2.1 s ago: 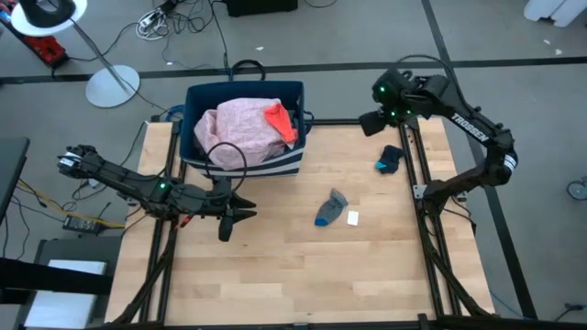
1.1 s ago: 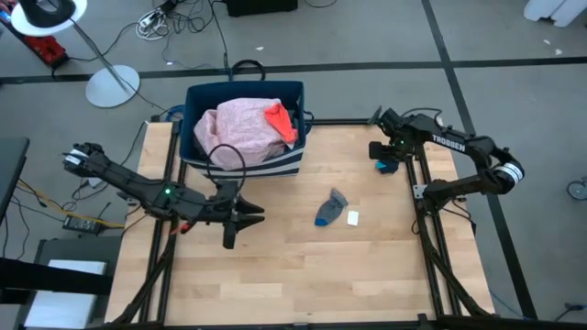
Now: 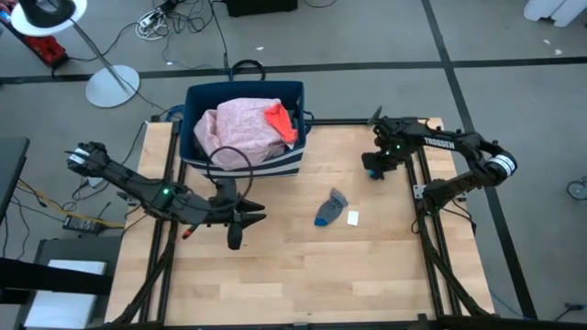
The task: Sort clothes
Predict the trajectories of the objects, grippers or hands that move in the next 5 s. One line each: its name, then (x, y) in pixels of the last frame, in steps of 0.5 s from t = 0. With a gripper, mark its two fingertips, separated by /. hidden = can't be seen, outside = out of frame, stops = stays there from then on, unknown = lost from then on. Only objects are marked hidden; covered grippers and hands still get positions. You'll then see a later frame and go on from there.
navy sock with teal toe: (379, 166) (373, 147) (343, 141) (312, 136) (282, 131) (279, 132) (277, 127) stops
robot's right gripper: (377, 173)/(378, 173) (359, 157)/(359, 157) (326, 108)/(326, 108) (274, 108)/(274, 108) (271, 146)/(271, 146) (276, 148)/(278, 147) (280, 123)/(287, 117) (314, 118)/(322, 110) (339, 147)/(349, 139) (341, 189)/(351, 181) (335, 199)/(345, 193)

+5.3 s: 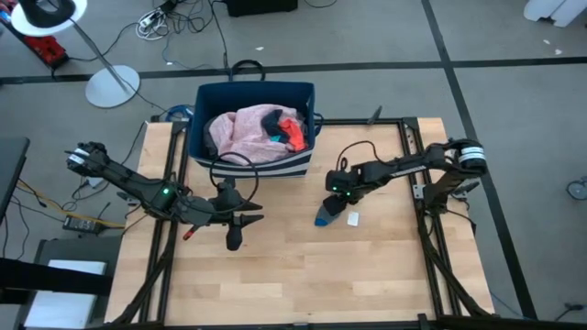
gray sock with blue toe: (331, 208) (330, 215) (336, 203) (316, 171) (285, 146) (259, 134) (249, 126) stops
small white tag: (353, 218) (350, 218) (358, 207) hidden hidden hidden hidden (278, 131) stops
robot's left gripper: (262, 208)/(264, 216) (262, 210)/(263, 219) (256, 206)/(257, 215) (245, 214)/(244, 223) (248, 217)/(246, 224) (249, 206)/(247, 213) (246, 198)/(244, 205) (238, 188)/(237, 194) (230, 191)/(230, 198) (229, 194)/(228, 201) (229, 198)/(227, 205)
robot's right gripper: (336, 207)/(346, 202) (335, 209)/(336, 209) (345, 196)/(345, 196) (331, 165)/(331, 165) (301, 147)/(301, 147) (268, 119)/(268, 119) (261, 124)/(261, 124) (263, 117)/(264, 117) (263, 115)/(263, 115) (263, 125)/(266, 123) (271, 115)/(281, 109)

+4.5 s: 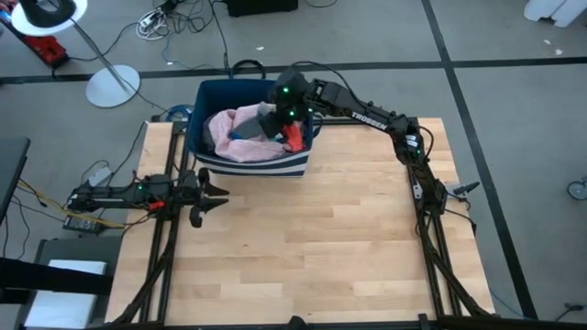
robot's right gripper: (263, 125)/(266, 123) (271, 115)/(281, 109) (309, 135)/(319, 125) (319, 162)/(327, 147) (312, 196)/(318, 182) (337, 209)/(341, 196) (342, 216)/(342, 203) (349, 203)/(349, 190) (361, 209)/(358, 196) (367, 208)/(365, 195) (370, 214)/(367, 201)

